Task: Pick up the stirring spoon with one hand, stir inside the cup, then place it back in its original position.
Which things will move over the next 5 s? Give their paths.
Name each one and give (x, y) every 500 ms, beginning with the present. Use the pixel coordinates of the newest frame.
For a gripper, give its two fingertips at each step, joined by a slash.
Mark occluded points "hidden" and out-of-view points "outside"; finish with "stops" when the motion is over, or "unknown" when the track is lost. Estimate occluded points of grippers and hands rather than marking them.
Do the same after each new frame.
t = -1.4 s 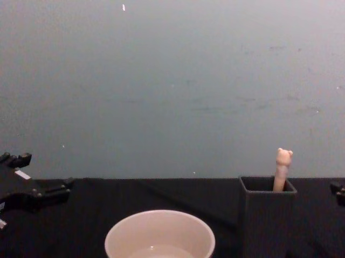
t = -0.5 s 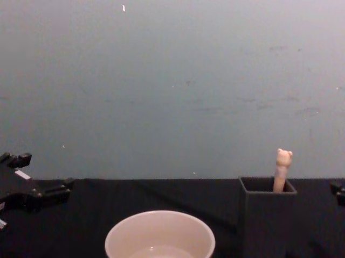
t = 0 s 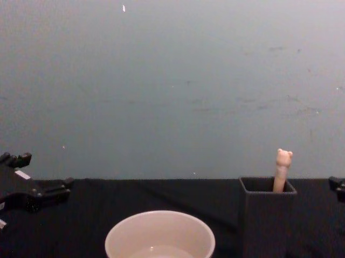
spoon with bear-shaped handle: (275, 205) (275, 205) (275, 205) (275, 205) (275, 205) (275, 205) (277, 205) (279, 204) (279, 192) (279, 145) (253, 101)
robot's right gripper: (336, 183)/outside (318, 181)/outside (282, 166)/(317, 145) (269, 164)/(303, 151) (267, 167)/(300, 155) (268, 166)/(298, 155) (275, 163)/(291, 158) (281, 162)/(289, 160) (282, 156)/(289, 154) (290, 102)/(297, 102) (270, 47)/(277, 47)

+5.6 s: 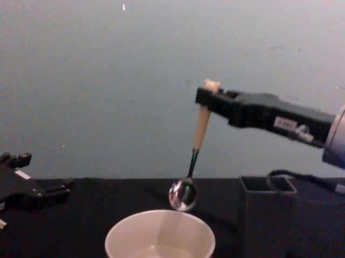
spoon with bear-shaped handle: (196, 146) (176, 187) (165, 200) (155, 206) (160, 208) (187, 207) (169, 228) (158, 218) (173, 214) (186, 212) (171, 225)
robot's right gripper: (203, 95)/(211, 93) (174, 138)/(181, 134) (153, 173)/(161, 167) (134, 178)/(142, 172) (154, 161)/(162, 156) (181, 162)/(189, 156) (162, 182)/(169, 176) (148, 173)/(156, 167) (167, 164)/(174, 159) (181, 169)/(189, 163) (166, 178)/(174, 171)

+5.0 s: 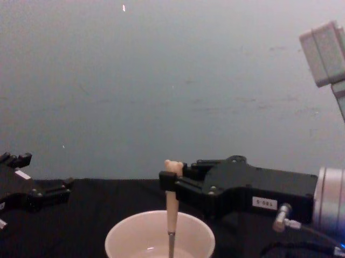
spoon with bear-shaped handle: (171, 225) (144, 220) (164, 202) (183, 202) (172, 220) (150, 225) (158, 215) (166, 205) (176, 190) (209, 151) (252, 114)
robot's right gripper: (166, 178)/(174, 171) (138, 175)/(146, 168) (157, 158)/(165, 154) (182, 156)/(189, 151) (166, 175)/(174, 169) (138, 177)/(146, 170) (155, 161)/(162, 156) (171, 159)/(178, 154) (173, 146)/(180, 142) (213, 105)/(221, 104) (267, 60)/(274, 61)

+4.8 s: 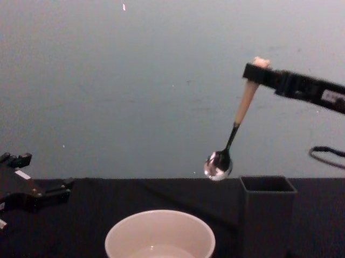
spoon with bear-shaped handle: (238, 119) (272, 106) (277, 131) (273, 160) (269, 189) (268, 196) (269, 198) (269, 199) (274, 204) stops
robot's right gripper: (251, 72)/(258, 72) (287, 57)/(294, 58) (289, 84)/(296, 84) (277, 119)/(285, 118) (273, 146)/(281, 145) (274, 154)/(281, 153) (274, 155)/(282, 154) (274, 154)/(282, 153) (264, 155)/(288, 152) (260, 156)/(293, 151) (284, 98)/(327, 89)

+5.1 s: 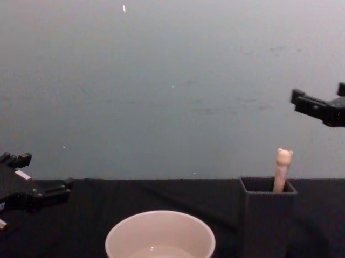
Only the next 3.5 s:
robot's right gripper: (295, 96)/(340, 88) (314, 178)/outside (313, 185)/outside stops

